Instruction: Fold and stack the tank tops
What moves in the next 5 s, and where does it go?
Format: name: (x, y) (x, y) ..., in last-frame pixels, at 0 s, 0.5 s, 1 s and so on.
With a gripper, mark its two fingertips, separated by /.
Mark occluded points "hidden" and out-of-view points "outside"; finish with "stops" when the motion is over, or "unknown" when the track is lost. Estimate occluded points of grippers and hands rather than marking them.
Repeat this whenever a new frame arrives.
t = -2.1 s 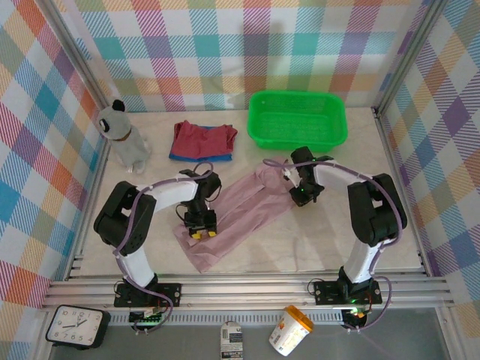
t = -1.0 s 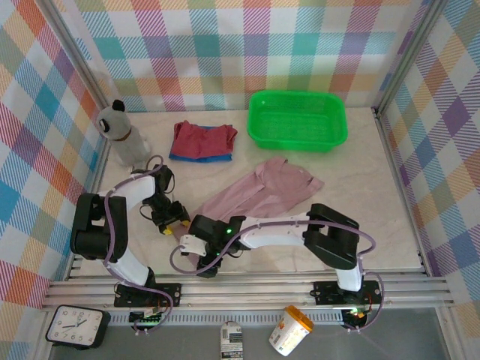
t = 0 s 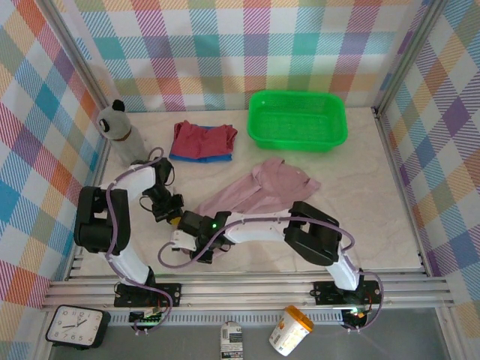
pink tank top: (245, 208) (256, 195) (263, 193) (266, 191) (269, 188) stops
robot's left gripper: (180, 222)/(180, 222) (201, 193)/(202, 193) (228, 176)/(228, 175) (239, 174)/(240, 173) (247, 168)/(248, 167) (252, 167)/(256, 165) (240, 160)/(249, 157) (227, 182)/(235, 180) (228, 186)/(233, 185) stops
robot's right gripper: (195, 254)/(195, 253) (222, 224)/(223, 223) (247, 211)/(247, 210) (259, 207)/(260, 207) (261, 203)/(262, 203) (269, 204)/(273, 203) (261, 200)/(271, 195) (248, 208)/(257, 200) (263, 203)/(269, 198) (288, 195)/(294, 193) (244, 187)/(255, 178)

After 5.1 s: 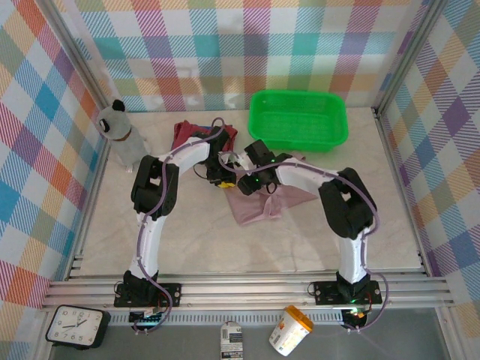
pink tank top: (272, 189) (274, 189) (274, 190) (270, 191) (271, 191) (269, 191) (270, 191) (270, 191) (267, 191) (266, 190) (262, 190)
robot's left gripper: (227, 187)/(232, 186) (227, 188)/(231, 187) (227, 188)/(230, 188) (220, 193)/(228, 192) (223, 221)/(235, 218) (226, 224)/(227, 224) (225, 222)/(225, 222) (225, 216)/(225, 216) (223, 217)/(223, 217) (217, 218)/(224, 217) (209, 188)/(219, 185)
robot's right gripper: (244, 187)/(254, 178) (265, 177)/(271, 174) (273, 168)/(277, 167) (257, 210)/(268, 205) (260, 217)/(271, 210) (271, 214)/(276, 211) (265, 211)/(275, 206) (263, 219)/(272, 215) (272, 200)/(272, 200) (253, 211)/(262, 204) (227, 229)/(234, 214)

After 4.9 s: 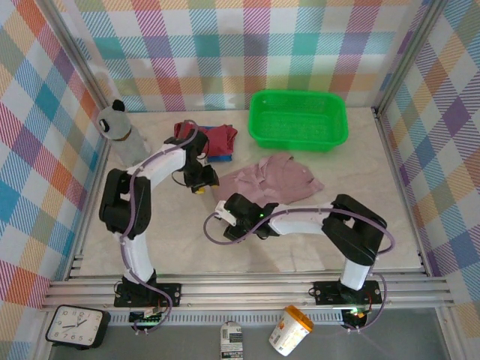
pink tank top: (263, 190) (262, 189) (245, 191) (224, 198) (234, 194) (241, 191) (254, 189) (262, 190) (267, 193) (264, 192) (257, 196)
robot's left gripper: (205, 191)/(215, 188) (212, 190)/(216, 189) (195, 193)/(195, 193) (192, 176)/(192, 176) (220, 162)/(220, 162) (238, 157)/(238, 157) (255, 155)/(256, 155) (265, 157)/(272, 155) (250, 154)/(261, 153) (242, 173)/(254, 174) (232, 192)/(244, 193)
robot's right gripper: (229, 231)/(236, 216) (226, 224)/(227, 219) (217, 228)/(217, 228) (209, 215)/(210, 214) (238, 200)/(239, 199) (254, 199)/(254, 199) (269, 198)/(269, 198) (285, 204)/(288, 204) (291, 201)/(304, 203) (284, 203)/(293, 205) (282, 195)/(284, 195)

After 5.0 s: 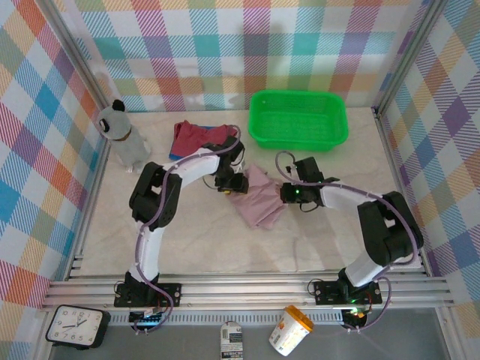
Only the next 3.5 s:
pink tank top: (257, 196) (247, 204) (241, 205) (236, 202) (229, 187) (207, 140) (201, 140) (203, 140)
robot's left gripper: (232, 192)/(244, 193) (211, 217)/(229, 214) (211, 205)/(227, 202) (218, 205)/(221, 204) (216, 182)/(217, 182) (189, 132)/(190, 132) (174, 135)/(189, 133) (154, 145)/(179, 141)
robot's right gripper: (282, 195)/(284, 195) (265, 184)/(274, 181) (260, 210)/(272, 210) (253, 208)/(257, 207) (251, 187)/(251, 187) (224, 136)/(225, 136) (228, 137)/(238, 135) (282, 143)/(303, 140)

